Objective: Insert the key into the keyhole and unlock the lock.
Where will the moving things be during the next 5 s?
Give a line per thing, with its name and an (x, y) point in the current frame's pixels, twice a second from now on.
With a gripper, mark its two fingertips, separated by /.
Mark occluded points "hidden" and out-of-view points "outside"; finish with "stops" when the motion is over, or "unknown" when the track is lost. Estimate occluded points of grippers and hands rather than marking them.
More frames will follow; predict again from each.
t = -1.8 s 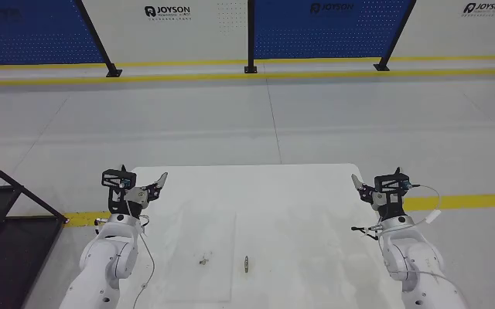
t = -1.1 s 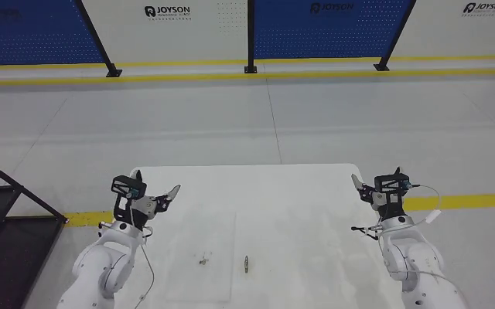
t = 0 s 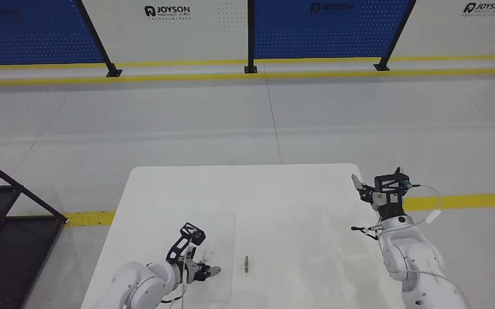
small silver key: (203, 261) (203, 261) hidden hidden hidden hidden (189, 230) stops
robot's left gripper: (191, 253)/(221, 273) (196, 254)/(216, 266) (197, 256)/(212, 265) (203, 258)/(205, 259) (205, 252)/(205, 252) (199, 227)/(199, 227) (188, 229)/(188, 229) stops
robot's right gripper: (351, 177)/(400, 172) (351, 177)/(400, 172) (351, 177)/(400, 172) (351, 177)/(400, 172) (351, 177)/(400, 172) (351, 177)/(400, 172) (290, 225)/(330, 197) (240, 291)/(266, 247) (234, 291)/(260, 256) (238, 272)/(253, 255) (242, 266)/(248, 259)

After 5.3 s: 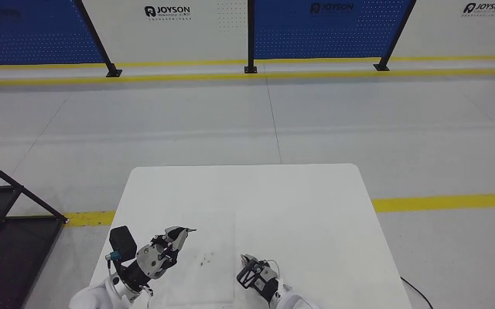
small silver key: (189, 230) (189, 230) (189, 229) (193, 227) (201, 224) (212, 220) (230, 221) (243, 230) stops
brass padlock: (245, 262) (262, 237) (274, 230) (268, 233) (262, 244) (265, 246) (266, 228) (270, 229) stops
robot's left gripper: (188, 229)/(188, 229) (188, 229)/(188, 229) (188, 229)/(188, 229) (192, 222)/(192, 222) (197, 220)/(197, 220) (203, 217)/(203, 218) (224, 219)/(224, 219) (236, 228)/(236, 228) stops
robot's right gripper: (244, 259)/(245, 259) (262, 234)/(263, 233) (272, 230)/(272, 229) (265, 225)/(266, 224) (260, 249)/(260, 248) (259, 246)/(259, 245) (263, 226)/(263, 225) (267, 227)/(267, 227) stops

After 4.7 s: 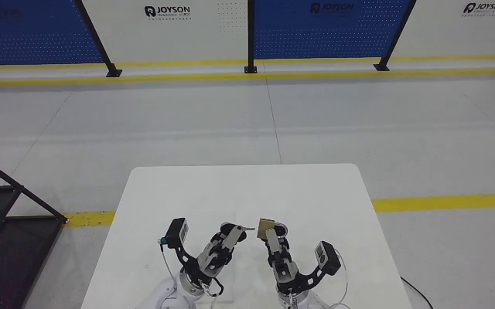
small silver key: (246, 229) (246, 229) (251, 229) (253, 228) (254, 229) (258, 232) (255, 235) (251, 236) (247, 238) stops
brass padlock: (271, 230) (271, 229) (271, 229) (268, 228) (267, 229) (271, 230) (268, 233) (262, 233) (258, 236) stops
robot's left gripper: (240, 227)/(240, 227) (240, 227)/(240, 227) (245, 226)/(245, 227) (246, 226)/(246, 226) (249, 227)/(249, 228) (237, 218)/(238, 254) (241, 236)/(241, 252) (240, 237)/(240, 247) (240, 239)/(240, 245) (240, 235)/(240, 246) (242, 241)/(242, 241)
robot's right gripper: (268, 227)/(268, 226) (268, 227)/(268, 226) (268, 227)/(268, 226) (265, 225)/(265, 224) (263, 226)/(263, 225) (268, 228)/(268, 227) (264, 230)/(264, 229) (259, 231)/(259, 230) (255, 233)/(255, 233) stops

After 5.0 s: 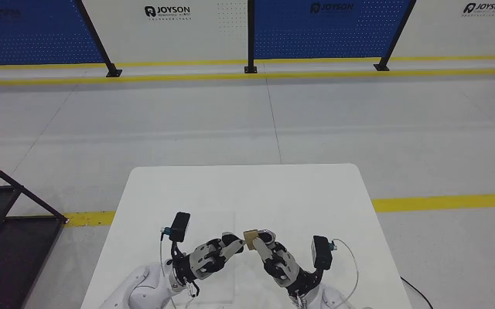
small silver key: (246, 241) (247, 240) (248, 237) (249, 236) (242, 239) (233, 243) (224, 248) (215, 260) (208, 271) (213, 266) (217, 262)
brass padlock: (258, 239) (258, 238) (259, 237) (260, 236) (252, 237) (241, 240) (231, 242) (220, 253) (211, 263) (217, 259) (222, 255)
robot's left gripper: (242, 241)/(242, 241) (243, 238)/(244, 239) (247, 236)/(247, 237) (246, 235)/(246, 235) (246, 234)/(247, 234) (231, 220)/(248, 259) (191, 224)/(195, 271) (169, 226)/(175, 266) stops
robot's right gripper: (254, 237)/(254, 236) (253, 238)/(253, 237) (254, 237)/(254, 236) (255, 236)/(255, 235) (255, 235)/(256, 234) (262, 229)/(262, 229) (234, 238)/(234, 237) (210, 264)/(210, 264) (207, 267)/(208, 266) (197, 271)/(225, 249) (221, 283)/(248, 241)

